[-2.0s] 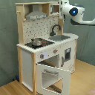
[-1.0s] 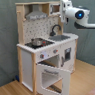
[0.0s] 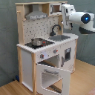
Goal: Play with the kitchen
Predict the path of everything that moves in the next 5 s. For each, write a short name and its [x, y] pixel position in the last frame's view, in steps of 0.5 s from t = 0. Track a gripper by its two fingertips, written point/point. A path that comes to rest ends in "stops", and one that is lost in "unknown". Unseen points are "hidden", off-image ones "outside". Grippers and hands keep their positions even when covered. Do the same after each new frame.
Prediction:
gripper: [60, 12]/[61, 21] [58, 15]/[60, 24] [55, 15]/[58, 24] [53, 14]/[56, 23] [51, 14]/[54, 22] [49, 14]/[53, 22] [47, 15]/[51, 22] [45, 17]/[50, 24] [44, 19]/[49, 26] [43, 23]/[49, 29] [43, 29]/[50, 34]

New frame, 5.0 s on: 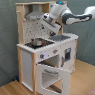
small steel pot: [37, 42] [37, 42] [37, 42] [37, 42] [37, 42] [37, 42] [37, 42] [37, 42] [37, 42] [38, 41] [40, 39]
gripper: [43, 29]/[50, 34] [43, 34]/[50, 37] [43, 34]/[50, 37] [42, 36]/[50, 39] [41, 38]/[49, 40] [40, 39]/[48, 40] [39, 40]/[46, 41] [38, 41]/[45, 42] [38, 42]/[45, 42] [43, 42]/[43, 42] [46, 39]/[46, 39]

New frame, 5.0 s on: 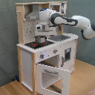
small steel pot: [40, 39] [43, 38] [46, 38] [49, 39] [51, 39] [54, 39] [56, 39] [58, 38] [59, 38] [61, 38] [63, 37]
gripper: [46, 39]/[46, 39] [49, 37]/[49, 37] [52, 37]/[52, 37] [54, 38]/[54, 38] [57, 38]/[57, 38] [59, 38]/[59, 38] [61, 38]/[61, 38] [63, 37]/[63, 37] [65, 37]/[65, 37] [67, 37]/[67, 37] [69, 37]/[69, 37]

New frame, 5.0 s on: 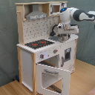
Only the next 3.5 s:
small steel pot: [63, 37] [64, 36] [65, 36] [64, 36] [62, 37] [59, 38] [58, 39] [58, 39]
gripper: [69, 37]/[69, 37] [70, 37]/[70, 37] [69, 36]/[69, 36] [68, 36]/[68, 36] [66, 38]/[66, 38] [63, 39]/[63, 39] [59, 39]/[65, 40] [59, 37]/[65, 38]

